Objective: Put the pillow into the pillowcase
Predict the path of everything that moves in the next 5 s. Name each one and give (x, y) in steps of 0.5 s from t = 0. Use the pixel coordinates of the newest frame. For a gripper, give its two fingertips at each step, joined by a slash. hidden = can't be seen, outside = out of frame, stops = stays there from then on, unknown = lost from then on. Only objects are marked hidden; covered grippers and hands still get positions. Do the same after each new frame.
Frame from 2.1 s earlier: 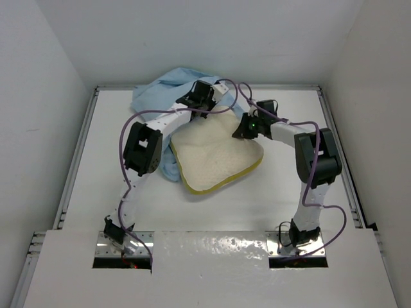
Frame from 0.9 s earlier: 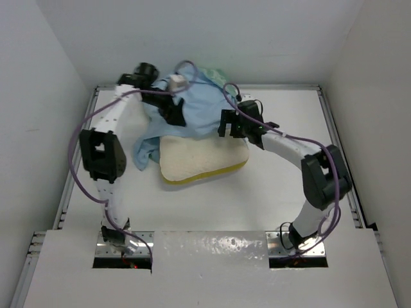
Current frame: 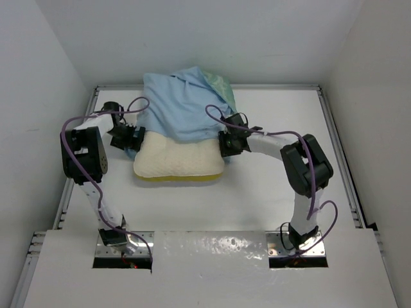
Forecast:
cream pillow with yellow edge: (182, 133) (180, 133) (178, 136) (176, 107) (173, 71) hidden hidden hidden hidden hidden hidden
blue and green pillowcase: (185, 110) (184, 110) (186, 113) (180, 101) (172, 91) (162, 104) (154, 120) (165, 133) (185, 136) (213, 141) (209, 142)
robot's left gripper: (127, 150)/(143, 153) (123, 149)/(135, 151) (137, 156)/(138, 156) (120, 54)/(120, 54) outside outside outside (176, 13)/(176, 14) (181, 6)/(195, 32) (152, 86)/(166, 106) (158, 97)/(165, 116)
robot's right gripper: (222, 155)/(228, 154) (218, 150)/(231, 148) (224, 167)/(224, 167) (243, 67)/(243, 67) outside outside (180, 64)/(203, 42) (152, 44)/(178, 21) (183, 29)/(183, 29) (217, 33)/(218, 33) (219, 40)/(220, 39)

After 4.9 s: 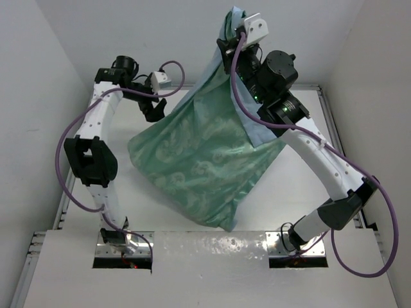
cream pillow with yellow edge: hidden hidden hidden hidden (189, 108) (198, 123) (200, 127) (178, 133) (168, 125) (166, 123) (158, 116)
blue and green pillowcase: (211, 141) (204, 148) (205, 145) (195, 112) (190, 111) (203, 129) (208, 132) (191, 146) (180, 141) (177, 137) (169, 132)
robot's left gripper: (160, 102)/(166, 120) (147, 79)/(157, 106) (165, 123)/(170, 138) (146, 49)/(147, 50) (137, 58)/(139, 60) (133, 103)/(142, 123) (146, 125)/(160, 139) (131, 98)/(150, 111) (221, 138)/(229, 159) (211, 137)/(212, 139) (204, 126)/(205, 127)
robot's right gripper: (219, 38)/(220, 38) (221, 44)/(221, 44) (221, 45)/(221, 45) (243, 22)/(243, 22) (238, 55)/(249, 50) (267, 134)/(270, 133) (262, 146)/(262, 146) (220, 169)/(221, 169) (249, 165)/(271, 168) (253, 165)/(266, 167) (224, 147)/(234, 150)

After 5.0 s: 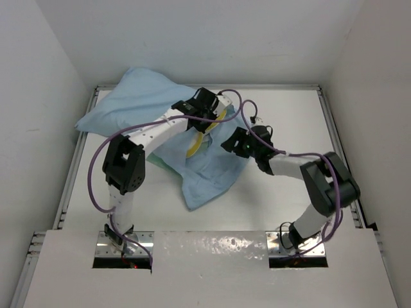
cream pillow with yellow edge: (157, 116) (157, 116) (157, 116) (159, 117) (161, 118) (169, 127) (176, 136) (172, 140) (166, 135) stops
blue and green pillowcase: (169, 132) (169, 132) (170, 132) (171, 133) (173, 135) (185, 145) (195, 147) (189, 152) (180, 149) stops
robot's left gripper: (204, 126)/(204, 127) (204, 126)/(205, 127) (202, 127)/(203, 128) (205, 123)/(206, 124) (202, 128)/(203, 129) (211, 146)/(211, 147) (215, 149)/(214, 150) (211, 176)/(211, 177) (214, 160)/(215, 161) (213, 163)/(214, 164) (209, 162)/(209, 163)
robot's right gripper: (222, 145)/(232, 148) (204, 139)/(214, 143) (215, 139)/(219, 141) (217, 146)/(228, 148) (237, 151)/(237, 151) (259, 143)/(259, 143) (270, 127)/(271, 128) (294, 104)/(294, 104) (257, 132)/(275, 137) (243, 148)/(255, 151) (255, 153)/(255, 153)

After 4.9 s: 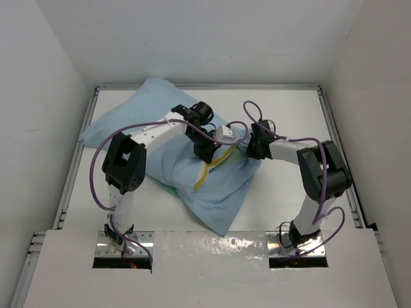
cream pillow with yellow edge: (165, 135) (167, 136) (171, 130) (169, 118) (168, 118) (168, 118) (170, 116) (172, 121) (177, 126) (182, 131) (185, 133)
blue and green pillowcase: (178, 149) (180, 150) (184, 146) (186, 132) (186, 132) (186, 131) (186, 128) (191, 135) (194, 138) (196, 140) (198, 141)
robot's left gripper: (211, 162)/(211, 163) (208, 166)/(207, 167) (215, 149)/(218, 154) (207, 124)/(219, 137) (192, 133)/(204, 148) (188, 139)/(199, 152) (194, 134)/(200, 140) (188, 111)/(193, 114) (198, 140)/(205, 146) (121, 100)/(137, 104) (102, 164)/(121, 167)
robot's right gripper: (249, 155)/(249, 155) (261, 137)/(261, 137) (248, 134)/(249, 134) (245, 114)/(265, 119) (228, 146)/(244, 152) (229, 149)/(230, 149) (226, 137)/(226, 137) (222, 144)/(223, 144) (226, 106)/(226, 106) (258, 115)/(278, 115) (264, 183)/(286, 189)

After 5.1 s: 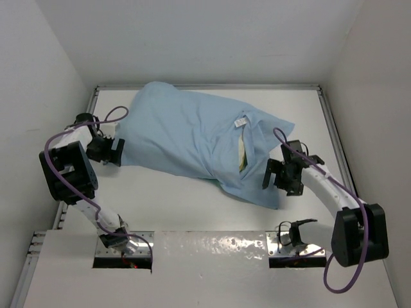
cream pillow with yellow edge: (185, 133) (185, 133) hidden hidden hidden hidden hidden hidden (199, 166) (178, 130) (175, 123)
blue and green pillowcase: (198, 141) (198, 141) (190, 104) (61, 115) (73, 118) (141, 145) (179, 163) (214, 181) (213, 179) (186, 135) (181, 127)
robot's left gripper: (101, 162)/(120, 165) (117, 158)/(120, 158) (62, 78)/(63, 79) (15, 26)/(17, 27) (63, 25)/(64, 26) (197, 78)/(198, 79) (255, 111)/(258, 118) (180, 60)/(204, 78) (92, 132)/(114, 131) (89, 158)/(109, 165) (76, 163)/(98, 167)
robot's right gripper: (264, 188)/(286, 194) (267, 199)/(267, 199) (292, 82)/(292, 82) (357, 68)/(358, 68) (223, 119)/(238, 115) (202, 123)/(223, 113) (265, 124)/(292, 122) (273, 131)/(299, 132) (244, 175)/(245, 175) (227, 122)/(249, 116) (242, 171)/(264, 167)

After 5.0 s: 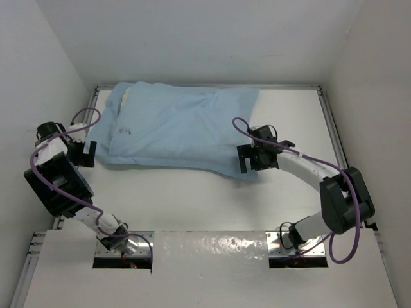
cream pillow with yellow edge: (175, 123) (175, 123) (175, 122) (188, 114) (199, 121) (202, 125) (207, 141) (209, 147) (209, 147) (215, 146) (222, 137)
blue and green pillowcase: (181, 127) (181, 127) (182, 125) (193, 116) (202, 125) (203, 130) (211, 148) (215, 156) (215, 156) (219, 154) (225, 145)
robot's left gripper: (73, 162)/(95, 165) (98, 165)/(118, 170) (95, 150)/(96, 150) (68, 110)/(76, 114) (92, 128)/(109, 135) (118, 137)/(125, 138) (121, 169)/(126, 171) (131, 137)/(139, 138) (142, 136)/(152, 137) (150, 133)/(151, 133) (146, 115)/(147, 115)
robot's right gripper: (242, 170)/(263, 166) (234, 170)/(251, 170) (238, 168)/(238, 168) (258, 121)/(258, 121) (282, 108)/(289, 109) (199, 143)/(204, 142) (227, 163)/(228, 162) (183, 129)/(201, 121) (160, 151)/(177, 140) (174, 144)/(175, 144) (188, 129)/(188, 129)

